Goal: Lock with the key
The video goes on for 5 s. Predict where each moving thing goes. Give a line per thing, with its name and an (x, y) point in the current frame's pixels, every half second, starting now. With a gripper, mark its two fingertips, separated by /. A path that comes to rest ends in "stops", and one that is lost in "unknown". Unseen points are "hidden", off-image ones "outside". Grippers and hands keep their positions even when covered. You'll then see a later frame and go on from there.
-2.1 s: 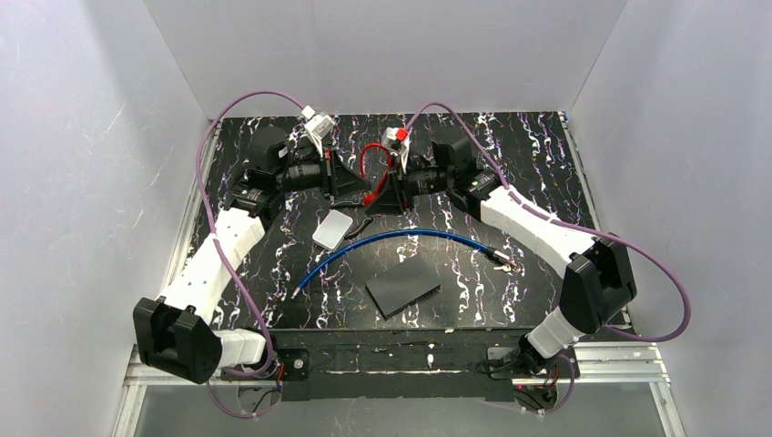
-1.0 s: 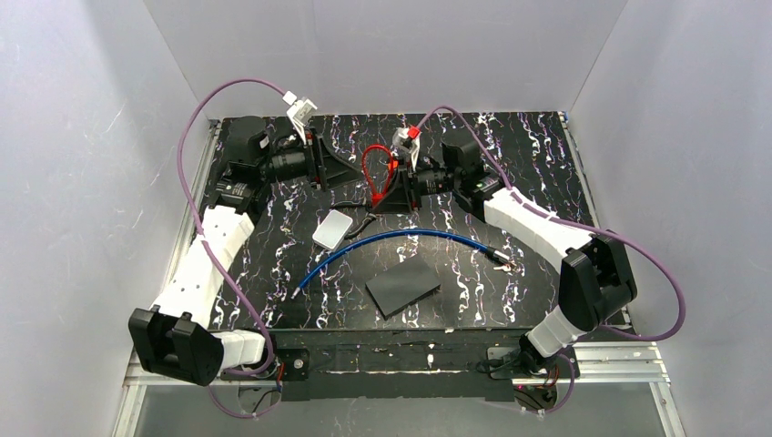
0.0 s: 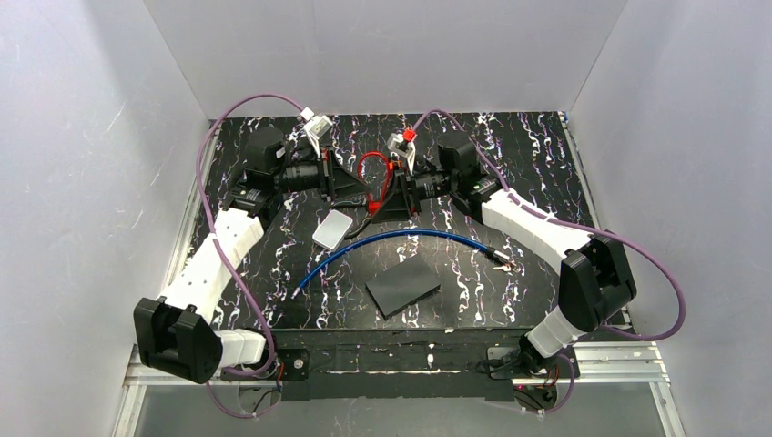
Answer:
red cable padlock: (374, 180) (371, 185) (370, 183) (371, 181) (392, 148) (404, 127) (398, 128) (400, 132) stops
small metal key: (367, 193) (368, 194) (366, 191) (367, 189) (370, 181) (376, 173) (383, 172) (381, 172) (384, 174) stops
left gripper: (365, 187)/(364, 192) (366, 189)/(365, 194) (364, 185)/(363, 189) (366, 183)/(364, 188) (368, 175)/(367, 179) (375, 167)/(374, 172) (382, 169)/(381, 174) (379, 167)/(378, 172) (382, 168)/(381, 173) (384, 171)/(383, 176) (385, 174)/(384, 179)
right gripper: (370, 211)/(374, 218) (368, 212)/(372, 219) (368, 210)/(372, 217) (368, 208)/(372, 215) (378, 171)/(381, 178) (383, 148)/(385, 155) (378, 151)/(380, 158) (378, 153)/(380, 161) (382, 155)/(385, 162) stops

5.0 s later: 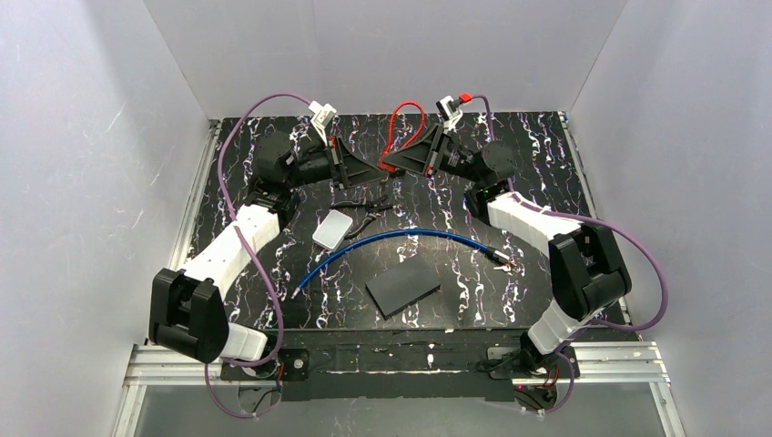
red cable padlock: (403, 135) (402, 136) (402, 137) (405, 134) (410, 125) (404, 125) (400, 128) (403, 127) (399, 125) (405, 127) (421, 132)
small metal key: (385, 180) (383, 178) (382, 176) (380, 175) (378, 176) (379, 168) (377, 165) (381, 165) (377, 164) (376, 167) (377, 175)
left gripper: (385, 174)/(384, 179) (383, 173)/(382, 178) (381, 172)/(379, 177) (379, 171)/(378, 176) (377, 171)/(376, 176) (377, 164)/(376, 169) (376, 161)/(375, 165) (379, 161)/(378, 165) (375, 159)/(374, 164) (373, 162)/(372, 167) (373, 170)/(372, 175)
right gripper: (382, 158)/(385, 165) (381, 158)/(384, 165) (380, 157)/(383, 164) (382, 152)/(385, 160) (387, 143)/(390, 150) (382, 145)/(384, 152) (377, 148)/(380, 156) (382, 147)/(385, 155) (379, 146)/(382, 154) (387, 148)/(390, 155) (407, 152)/(411, 158)

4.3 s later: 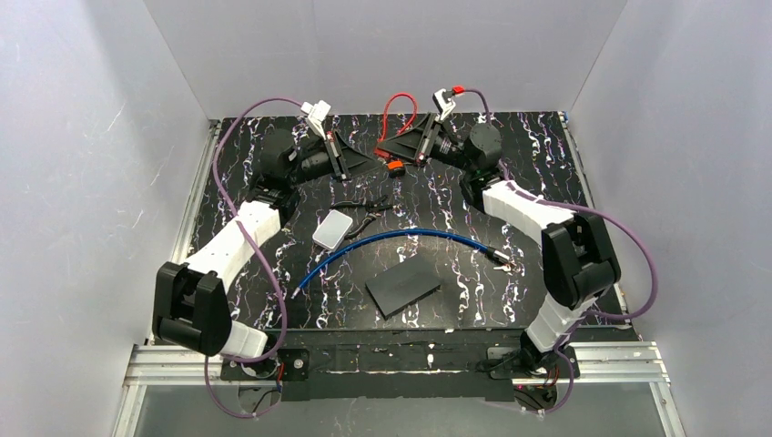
red cable padlock: (397, 124) (413, 129) (429, 134) (445, 139) (464, 156) (472, 165) stops
small metal key: (375, 163) (377, 171) (378, 179) (380, 187) (381, 189) (381, 190) (381, 190) (381, 190) (382, 190) (386, 185) (428, 174)
left gripper: (373, 158)/(372, 163) (373, 166)/(372, 171) (374, 174)/(372, 178) (374, 181)/(373, 186) stops
right gripper: (378, 146)/(380, 153) (397, 150)/(401, 156) (416, 154)/(421, 160) (436, 158)/(442, 163) (458, 172)/(465, 176) (466, 174)/(478, 178) (454, 163)/(466, 167) (406, 187)/(418, 192) (384, 197)/(395, 205) (384, 197)/(389, 202) (427, 172)/(431, 175)

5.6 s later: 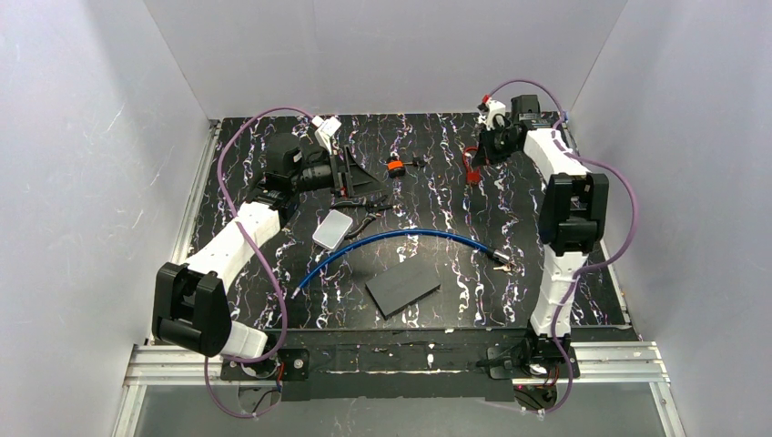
blue cable lock: (402, 251) (402, 251) (402, 251) (402, 251) (402, 251) (402, 251) (402, 251) (402, 251) (400, 255) (396, 233) (395, 212)
left gripper: (379, 180)/(376, 190) (379, 180)/(376, 190) (379, 180)/(376, 190) (379, 181)/(376, 191) (371, 186)/(367, 197) (357, 213)/(347, 224) (355, 226)/(341, 235) (355, 226)/(341, 235) (355, 226)/(341, 235) (349, 215)/(337, 227) (348, 199)/(336, 212)
right gripper: (470, 163)/(474, 165) (471, 159)/(475, 161) (471, 157)/(477, 158) (470, 154)/(479, 157) (468, 138)/(481, 143) (453, 200)/(467, 202) (424, 229)/(441, 235) (427, 237)/(437, 232) (430, 240)/(436, 234) (428, 209)/(434, 203) (429, 184)/(435, 178)

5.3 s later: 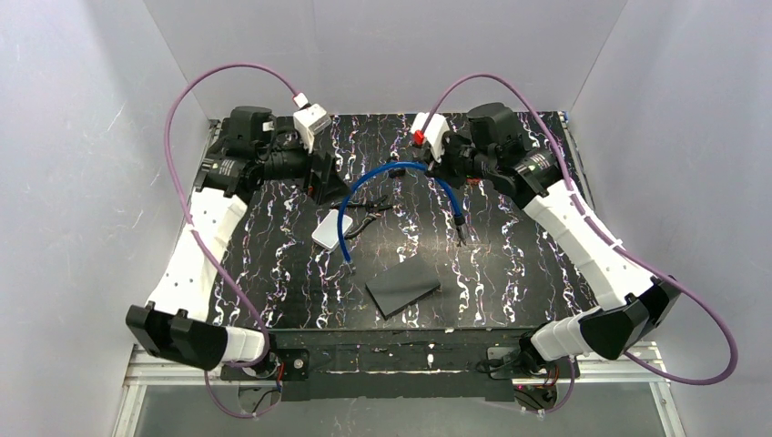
blue cable lock: (397, 203) (381, 199) (369, 193) (367, 185) (366, 180) (369, 176) (383, 148) (393, 128) (391, 128) stops
left gripper: (350, 188)/(338, 202) (358, 184)/(352, 193) (364, 179)/(361, 185) (362, 174)/(360, 180) (361, 173)/(360, 179) (362, 177)/(360, 182) (361, 190)/(355, 198) (360, 208)/(348, 219) (356, 217)/(341, 230) (351, 206)/(336, 220) (350, 194)/(345, 202)
right gripper: (431, 176)/(437, 170) (417, 183)/(424, 183) (407, 187)/(414, 192) (411, 181)/(416, 186) (419, 169)/(423, 174) (424, 154)/(428, 158) (432, 131)/(436, 136) (435, 117)/(439, 123) (435, 114)/(439, 120) stops

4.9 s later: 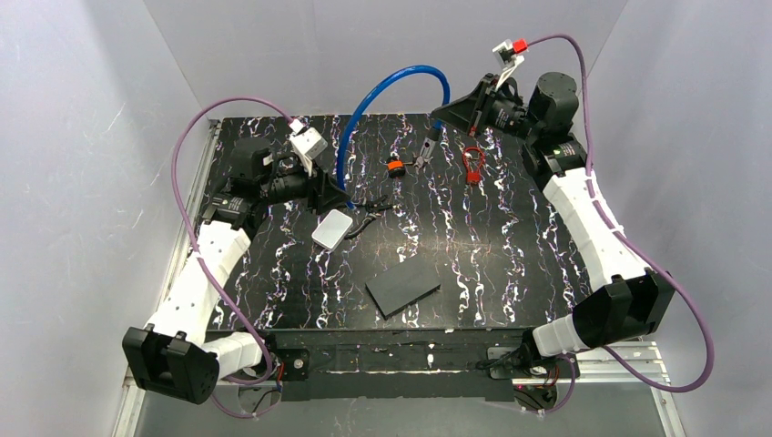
blue cable lock: (388, 124) (391, 124) (396, 123) (406, 124) (416, 125) (424, 126) (427, 127) (429, 129) (434, 132) (439, 137) (439, 143)
left gripper: (351, 197)/(345, 205) (355, 177)/(351, 184) (363, 160)/(359, 166) (378, 158)/(374, 164) (394, 155)/(390, 161) (406, 154)/(402, 160) (409, 155)/(404, 161) (412, 156)/(407, 162) (419, 159)/(412, 166) (424, 165)/(416, 172) (424, 169)/(415, 176)
right gripper: (431, 112)/(434, 118) (426, 130)/(429, 136) (420, 148)/(423, 154) (418, 149)/(420, 155) (415, 151)/(418, 157) (413, 152)/(416, 158) (413, 152)/(415, 159) (414, 153)/(416, 159) (417, 155)/(420, 161) (421, 158)/(424, 165) (423, 163)/(425, 169)

